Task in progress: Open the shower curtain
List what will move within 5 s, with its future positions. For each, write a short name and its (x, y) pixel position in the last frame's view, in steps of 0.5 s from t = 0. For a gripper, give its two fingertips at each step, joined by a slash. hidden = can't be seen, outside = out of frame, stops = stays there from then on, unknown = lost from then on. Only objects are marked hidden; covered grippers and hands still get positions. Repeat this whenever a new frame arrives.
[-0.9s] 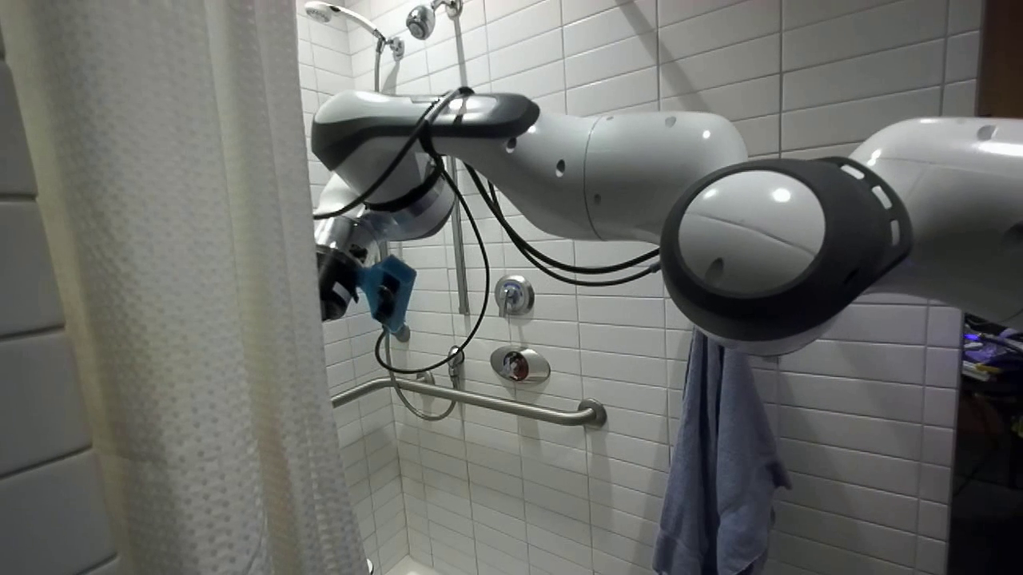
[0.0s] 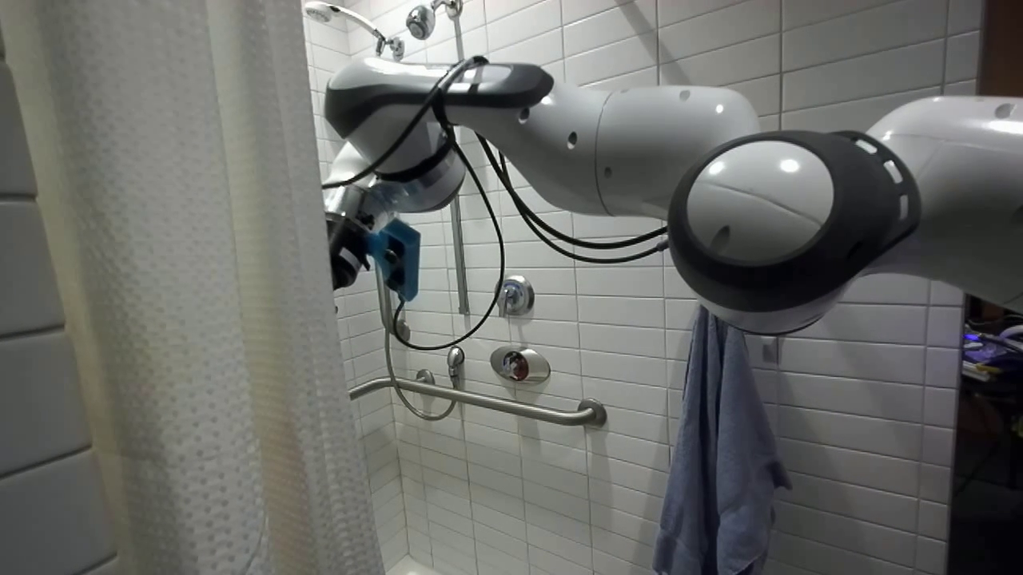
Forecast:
white shower curtain: (192, 287) (193, 287) (206, 287) (219, 287) stops
gripper: (283, 379)/(259, 350) (283, 380)/(259, 351) (319, 357)/(294, 332) (370, 318)/(339, 297) (403, 282)/(366, 262) (436, 239)/(394, 220) (470, 233)/(420, 220) (483, 235)/(430, 224) (484, 233)/(430, 222) (490, 236)/(437, 226) (515, 222)/(464, 211)

